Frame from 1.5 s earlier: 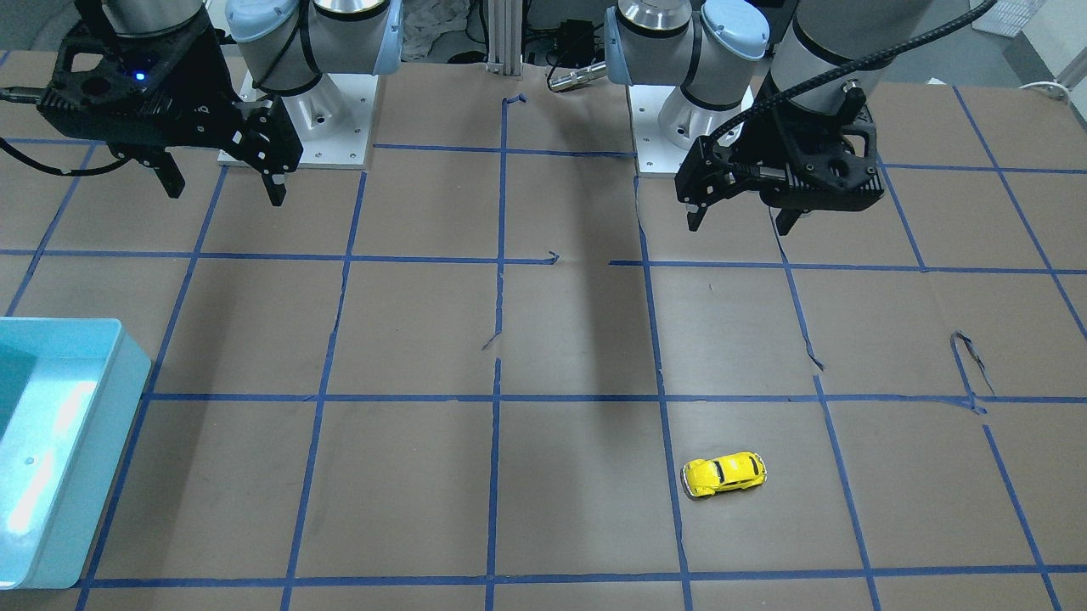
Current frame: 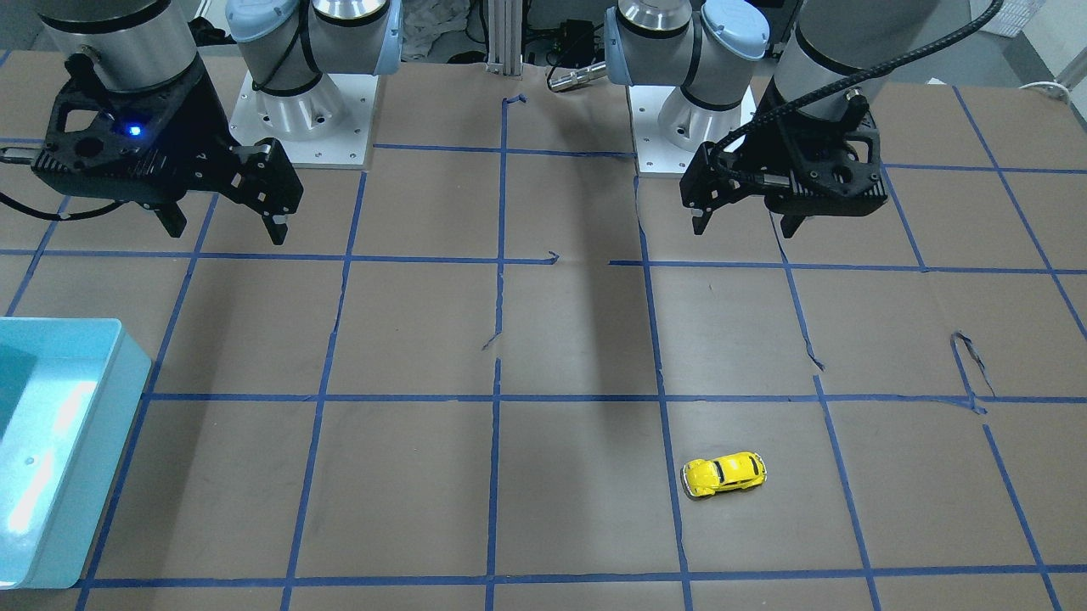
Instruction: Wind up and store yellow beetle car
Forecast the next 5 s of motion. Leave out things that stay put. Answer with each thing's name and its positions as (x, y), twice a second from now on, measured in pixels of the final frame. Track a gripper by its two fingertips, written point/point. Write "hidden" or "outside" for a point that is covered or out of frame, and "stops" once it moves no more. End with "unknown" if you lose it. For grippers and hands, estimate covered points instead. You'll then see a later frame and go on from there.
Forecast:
robot's left gripper: (784, 227)/(707, 223) (785, 229)/(707, 226) (795, 231)/(717, 229) (794, 241)/(718, 242) (798, 253)/(730, 274) (784, 273)/(747, 326) (746, 324)/(743, 390) (729, 372)/(739, 438) (724, 398)/(739, 461) (711, 404)/(728, 465) (708, 404)/(724, 464)
robot's right gripper: (276, 229)/(176, 219) (282, 253)/(181, 245) (282, 251)/(181, 243) (280, 248)/(180, 239) (285, 245)/(185, 237) stops

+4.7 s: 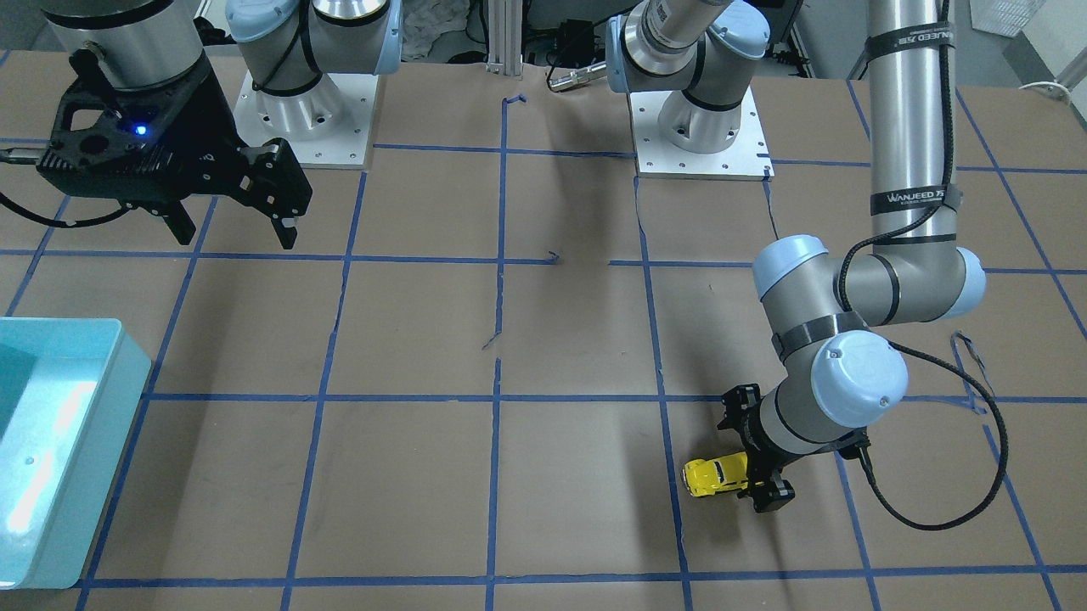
yellow beetle toy car: (724, 474) (724, 476) (721, 479) (682, 486) (650, 480) (621, 468) (631, 471) (655, 478) (676, 483) (696, 482) (739, 483)
robot's left gripper: (709, 404)/(725, 464) (707, 405)/(723, 464) (712, 428)/(723, 466) (703, 450)/(711, 478) (621, 434)/(625, 462) (610, 423)/(612, 451) (628, 427)/(631, 454) (645, 432)/(648, 459) (670, 439)/(673, 467) (699, 440)/(702, 467) (733, 443)/(738, 470)

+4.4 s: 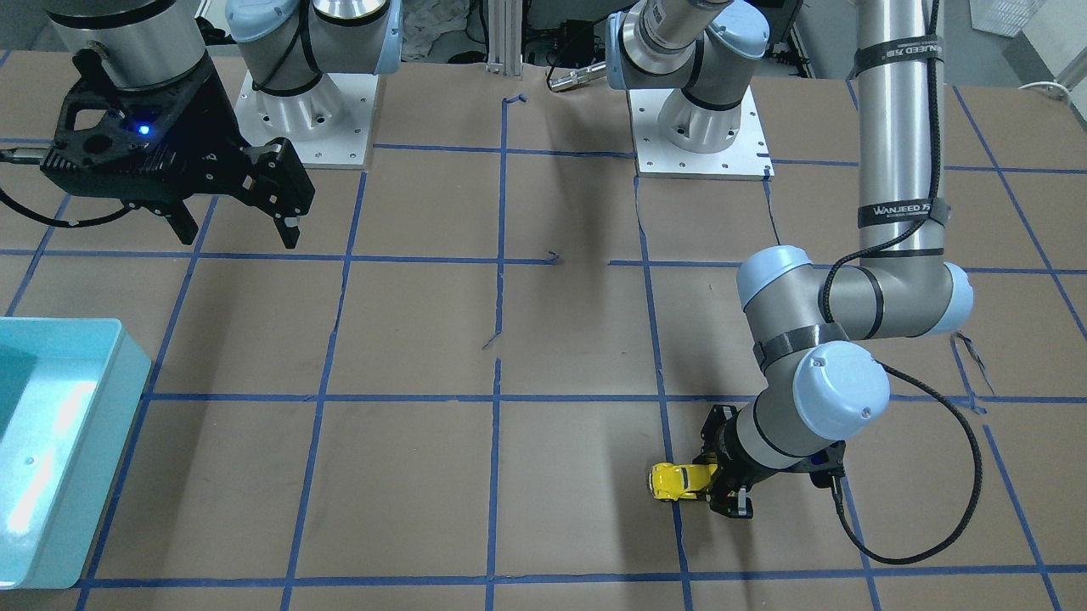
yellow beetle toy car: (690, 482) (733, 483) (769, 483) (753, 479) (700, 474) (646, 468) (531, 453) (344, 428) (204, 409) stops
robot's left gripper: (694, 439)/(697, 466) (728, 443)/(733, 470) (754, 441)/(759, 468) (771, 440)/(774, 466) (779, 441)/(782, 469) (789, 427)/(795, 489) (827, 426)/(809, 482) (863, 404)/(819, 442) (873, 349)/(811, 372) (869, 279)/(800, 294) (835, 249)/(760, 257)
robot's right gripper: (289, 237)/(189, 230) (289, 237)/(189, 230) (289, 237)/(189, 230) (289, 237)/(189, 230) (289, 237)/(189, 230) (289, 237)/(188, 230) (289, 237)/(188, 230) (289, 237)/(188, 230) (289, 236)/(188, 230) (260, 233)/(157, 254) (122, 272)/(42, 336)

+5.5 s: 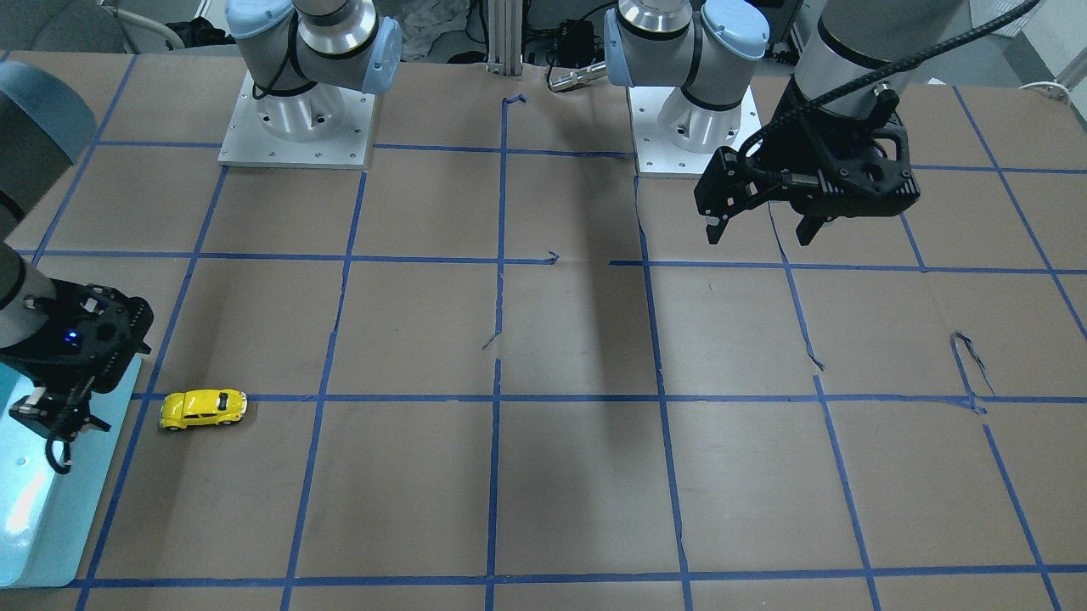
yellow beetle toy car: (204, 409) (204, 409) (204, 411) (204, 415) (173, 424) (127, 436) (94, 444) (64, 449) (34, 455) (25, 457) (25, 457)
robot's left gripper: (803, 235)/(723, 233) (822, 232)/(741, 232) (826, 224)/(745, 225) (824, 219)/(743, 220) (811, 217)/(732, 215) stops
robot's right gripper: (142, 341)/(111, 413) (186, 350)/(171, 413) (197, 352)/(184, 415) (202, 362)/(192, 418) (192, 377)/(185, 408) (143, 391)/(131, 425) (8, 413)/outside outside (2, 415)/outside outside (66, 331)/(9, 403)

